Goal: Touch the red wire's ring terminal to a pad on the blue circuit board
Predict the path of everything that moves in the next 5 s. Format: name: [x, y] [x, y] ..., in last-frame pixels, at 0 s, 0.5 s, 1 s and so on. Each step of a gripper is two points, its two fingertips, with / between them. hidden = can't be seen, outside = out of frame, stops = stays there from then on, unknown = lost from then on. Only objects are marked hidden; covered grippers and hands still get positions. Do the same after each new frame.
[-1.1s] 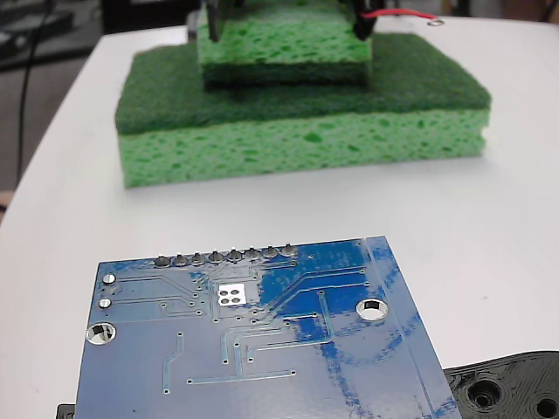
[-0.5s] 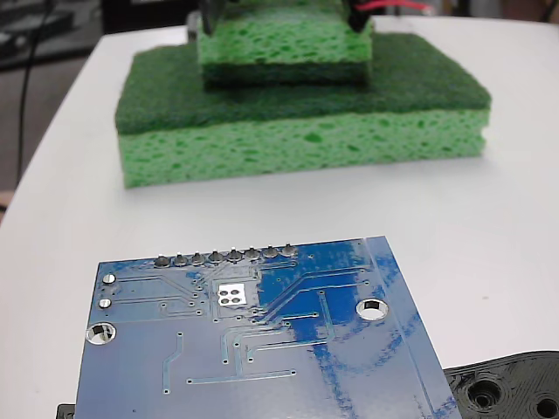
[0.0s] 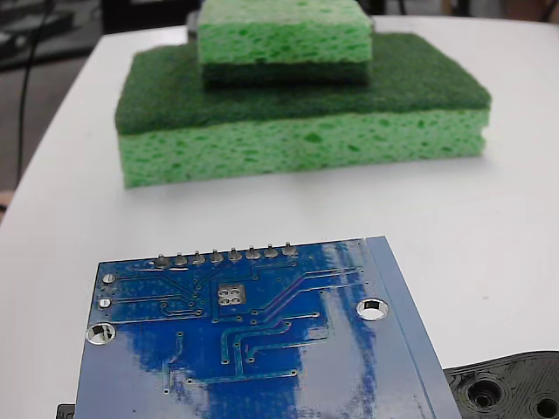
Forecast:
red wire with ring terminal: hidden [157, 24] [192, 102] [226, 181] [243, 220] [249, 234] [239, 241] [266, 48] hidden hidden [452, 7]
robot gripper: outside outside outside [21, 134]/[202, 166] [23, 141]/[205, 173] [26, 152]/[210, 186] [23, 161]/[202, 195] [51, 44]/[224, 50] outside [259, 3]/[402, 0] [267, 24]/[410, 22]

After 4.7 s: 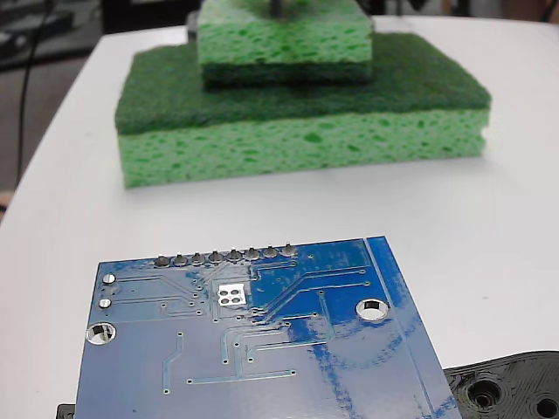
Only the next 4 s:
red wire with ring terminal: hidden [452, 7] [434, 9] [420, 11] stops
robot gripper: [275, 17]/[418, 7] [261, 28]/[404, 31] [243, 35]/[388, 35] [228, 41]/[375, 38] stops

